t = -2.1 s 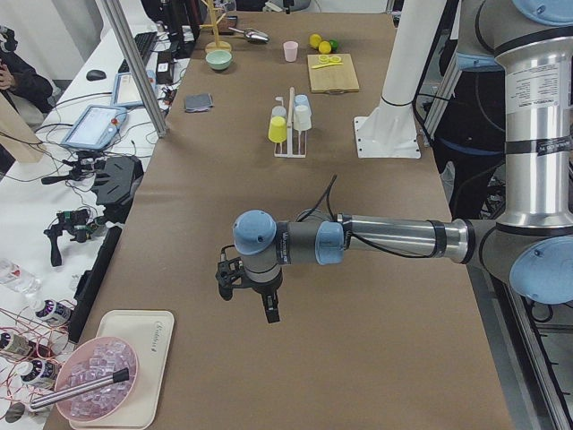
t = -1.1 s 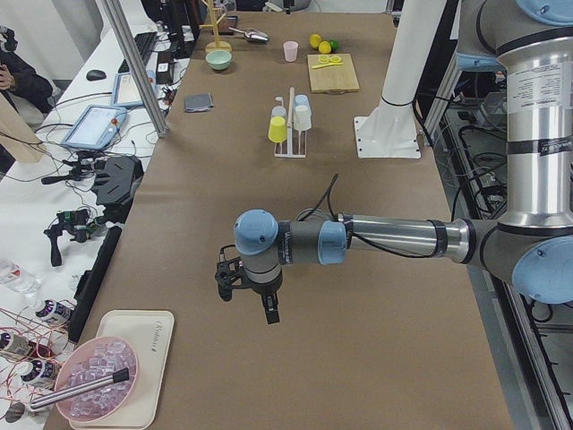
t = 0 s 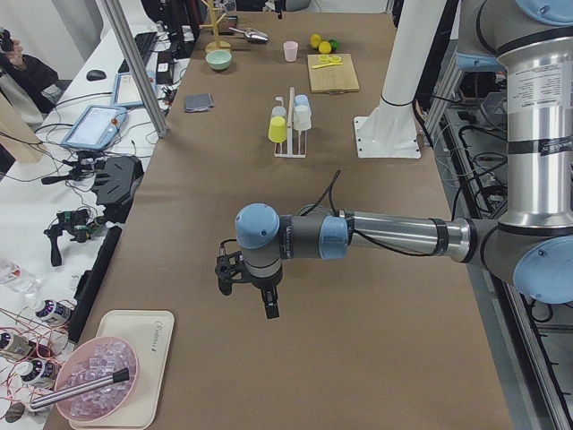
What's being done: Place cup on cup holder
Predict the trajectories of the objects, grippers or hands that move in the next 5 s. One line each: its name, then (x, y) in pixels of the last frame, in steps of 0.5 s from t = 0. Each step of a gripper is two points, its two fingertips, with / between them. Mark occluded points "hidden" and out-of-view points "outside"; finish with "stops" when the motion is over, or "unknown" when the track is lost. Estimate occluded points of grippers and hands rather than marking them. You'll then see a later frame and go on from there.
robot's left gripper: (272, 312)/(268, 280) (256, 300)/(254, 269) (228, 270)/(233, 243) (210, 260)/(221, 234) (215, 248)/(226, 224) (226, 241)/(237, 218) (233, 240)/(243, 218) (241, 237)/(251, 217) (246, 237)/(257, 218) (252, 244)/(263, 225) (254, 249)/(265, 229)
robot's right gripper: (280, 20)/(283, 12) (274, 29)/(277, 20) (269, 40)/(273, 31) (266, 46)/(270, 37) (272, 47)/(273, 39) (275, 49)/(275, 41) (278, 51)/(278, 44) (281, 54)/(280, 46) (283, 55)/(282, 47) stops

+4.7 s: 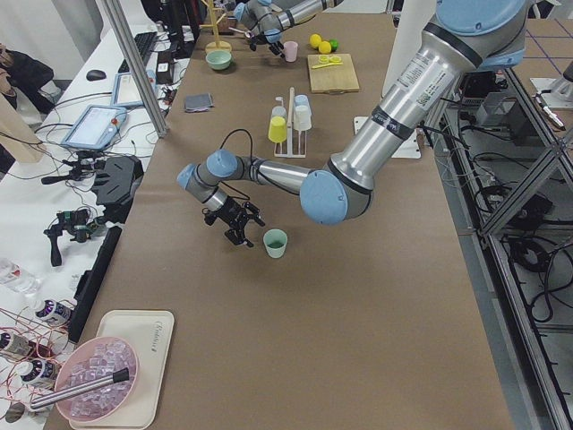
pink cup: (290, 51) (290, 51) (290, 51) (290, 51) (290, 51) (288, 48) (285, 45) (282, 42) (279, 42) (278, 50) (275, 47)
robot's left gripper: (253, 246)/(264, 227) (256, 250)/(266, 231) (260, 254)/(271, 234) (263, 255)/(273, 235) (263, 253)/(273, 233) (263, 253)/(274, 234) (266, 254)/(277, 235) (268, 255)/(280, 236) stops
robot's right gripper: (285, 57)/(284, 49) (286, 58)/(286, 50) (288, 58)/(287, 50) (290, 59)/(289, 51) (291, 60)/(290, 52) (291, 59)/(291, 53) (286, 54)/(286, 49) (281, 49)/(281, 44) (279, 50)/(279, 47) (276, 57)/(277, 57) (276, 60)/(276, 63)

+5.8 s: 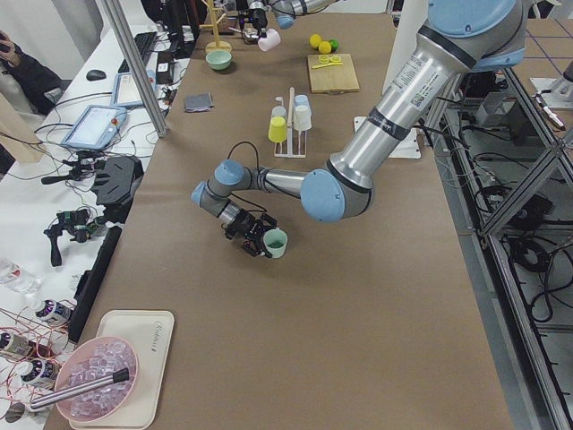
mint green cup: (275, 243) (273, 240) (270, 237) (268, 234) (274, 227) (281, 219) (287, 229) (293, 244) (301, 256) (308, 268) (316, 279)
pink cup: (269, 39) (269, 35) (269, 31) (269, 26) (269, 38) (269, 51) (270, 60) (271, 68) (273, 77) (276, 86) (280, 94)
robot's left gripper: (272, 257)/(283, 238) (275, 256)/(283, 241) (275, 256)/(283, 241) (268, 248)/(278, 233) (265, 236)/(275, 220) (274, 232)/(284, 216) (283, 247)/(293, 230) (288, 260)/(298, 244) (287, 274)/(297, 258) (295, 286)/(303, 271) (306, 294)/(314, 279)
robot's right gripper: (264, 40)/(264, 50) (264, 17)/(262, 31) (267, 10)/(260, 24) (271, 17)/(259, 27) (274, 29)/(261, 36) (275, 43)/(262, 49) (276, 55)/(262, 59) (278, 63)/(264, 65) (281, 70)/(267, 73) (287, 79)/(273, 82) (290, 82)/(276, 86)

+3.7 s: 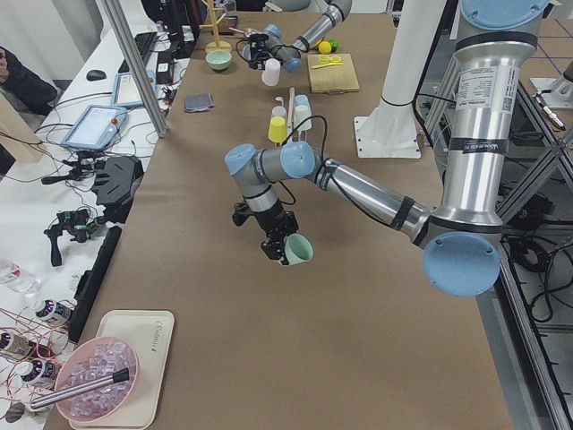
mint green cup: (296, 250) (304, 261) (312, 273) (319, 285) (307, 275) (294, 263) (280, 208) (266, 155) (263, 124) (279, 113) (294, 102)
pink cup: (271, 72) (275, 81) (278, 89) (281, 98) (280, 103) (278, 107) (278, 107) (278, 107) hidden hidden (278, 107)
robot's left gripper: (287, 264)/(296, 249) (290, 279)/(298, 263) (301, 291)/(309, 276) (309, 297)/(317, 282) (308, 296)/(316, 280) (282, 272)/(292, 258) (257, 207)/(269, 193) (260, 163)/(271, 149) (257, 132)/(269, 119) (264, 106)/(276, 95) (286, 101)/(297, 91)
robot's right gripper: (279, 66)/(265, 69) (284, 74)/(270, 77) (288, 81)/(275, 84) (290, 82)/(275, 86) (284, 76)/(264, 80) (278, 64)/(259, 68) (284, 51)/(268, 61) (277, 39)/(265, 53) (272, 33)/(265, 51) (265, 25)/(262, 43) (260, 24)/(259, 38)

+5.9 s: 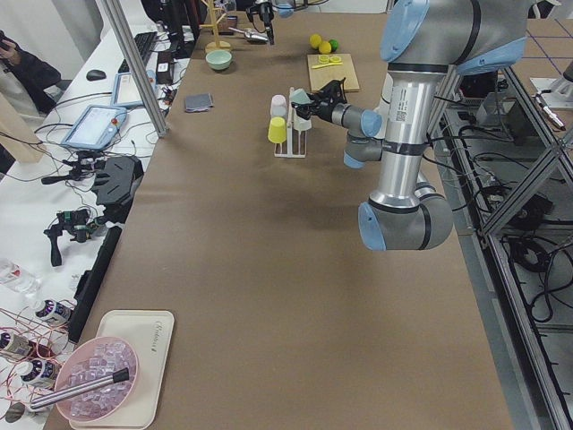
mint green cup: (301, 101) (300, 104) (300, 106) (301, 106) (302, 107) (303, 107) (303, 107) (303, 107) (303, 108) (302, 116) (302, 125)
robot's right gripper: (269, 38)/(272, 45) (275, 36)/(278, 40) (282, 34)/(283, 35) (284, 32)/(284, 29) (283, 34)/(281, 29) (282, 34)/(281, 28) (282, 33)/(285, 26) (281, 29)/(283, 21) stops

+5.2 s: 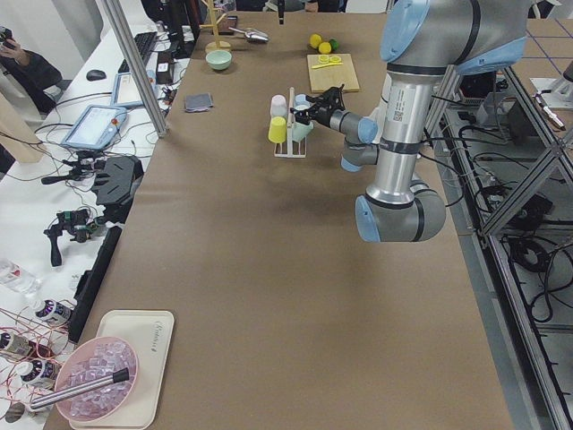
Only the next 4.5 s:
robot's left gripper: (289, 109)/(303, 98) (272, 102)/(289, 93) (232, 113)/(251, 108) (205, 150)/(225, 141) (217, 208)/(233, 192) (237, 265)/(241, 241) (266, 317)/(260, 287) (277, 325)/(270, 294) stops

